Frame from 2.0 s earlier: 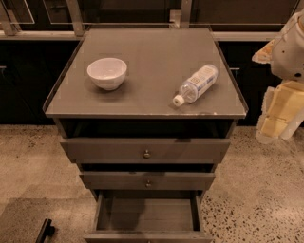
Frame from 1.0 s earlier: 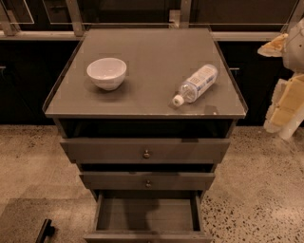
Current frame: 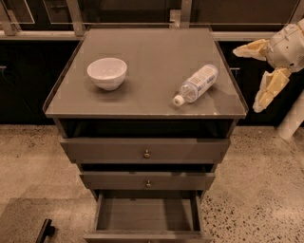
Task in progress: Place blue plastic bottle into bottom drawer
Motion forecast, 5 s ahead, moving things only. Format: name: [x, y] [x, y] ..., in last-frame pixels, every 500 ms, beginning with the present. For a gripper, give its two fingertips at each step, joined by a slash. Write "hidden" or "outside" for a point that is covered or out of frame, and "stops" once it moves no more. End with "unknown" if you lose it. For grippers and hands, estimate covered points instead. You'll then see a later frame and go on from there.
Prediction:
clear plastic bottle with blue label: [197, 84] [197, 84] [197, 84] [197, 84] [197, 84] [197, 84] [197, 84] [195, 87] [194, 87] [196, 85] [201, 79]
robot gripper with yellow fingers: [234, 52]/[257, 110] [234, 49]/[256, 108] [233, 49]/[254, 105] [218, 55]/[236, 103] [197, 53]/[211, 98] [195, 56]/[210, 97] [194, 66]/[209, 97] [195, 71]/[209, 97] [195, 73]/[209, 97] [198, 71]/[210, 95] [208, 66]/[215, 90]

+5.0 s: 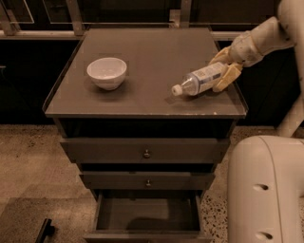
clear plastic bottle with blue label: [201, 79] [208, 65] [215, 50] [219, 46] [217, 61] [214, 76] [210, 91] [206, 116] [201, 144] [200, 149] [199, 163]
robot gripper with yellow fingers: [208, 66]/[215, 90] [218, 53]/[221, 79] [227, 40]/[226, 69] [233, 36]/[229, 67] [231, 50]/[228, 82] [228, 64]/[227, 96] [224, 81]/[225, 111] [220, 108]/[215, 136] [214, 140]/[205, 164] [214, 146]/[205, 168] [213, 164]/[203, 183]

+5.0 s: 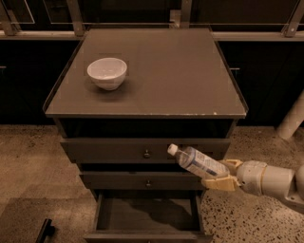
clear plastic bottle with blue label: [199, 163] [199, 170] [199, 177] [192, 187] [185, 196] [185, 197] [183, 198] [178, 203] [177, 205] stops
robot gripper with yellow fingers: [213, 164]/[203, 183] [212, 172]/[202, 189] [211, 181]/[201, 196] [204, 192]/[194, 205] [196, 201]/[186, 211] [195, 202]/[186, 212] [193, 205]/[184, 214] [189, 208]/[180, 217] [188, 211]/[179, 219] stops

